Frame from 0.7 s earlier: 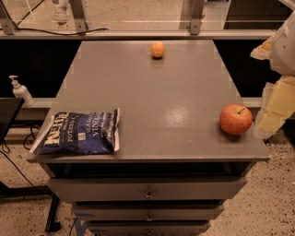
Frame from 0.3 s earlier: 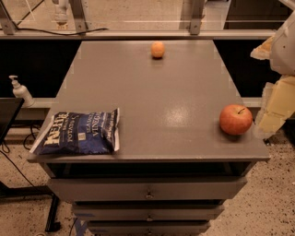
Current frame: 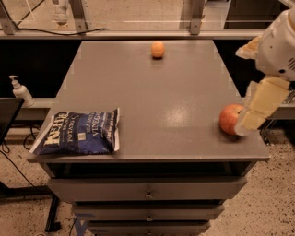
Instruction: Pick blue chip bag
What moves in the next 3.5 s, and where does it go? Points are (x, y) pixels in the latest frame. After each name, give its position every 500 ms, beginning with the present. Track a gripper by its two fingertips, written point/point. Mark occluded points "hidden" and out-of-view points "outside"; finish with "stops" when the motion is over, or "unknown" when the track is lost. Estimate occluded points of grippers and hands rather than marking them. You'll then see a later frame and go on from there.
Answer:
blue chip bag: (78, 133) (78, 133) (78, 133) (78, 133) (78, 133) (78, 133) (74, 136) (83, 124)
robot gripper with yellow fingers: (241, 132)/(237, 53) (190, 126)/(196, 50) (149, 133)/(159, 59) (116, 146)/(128, 75) (96, 156)/(110, 89) (82, 161)/(98, 101) (80, 150)/(88, 120) (89, 128)/(94, 114)

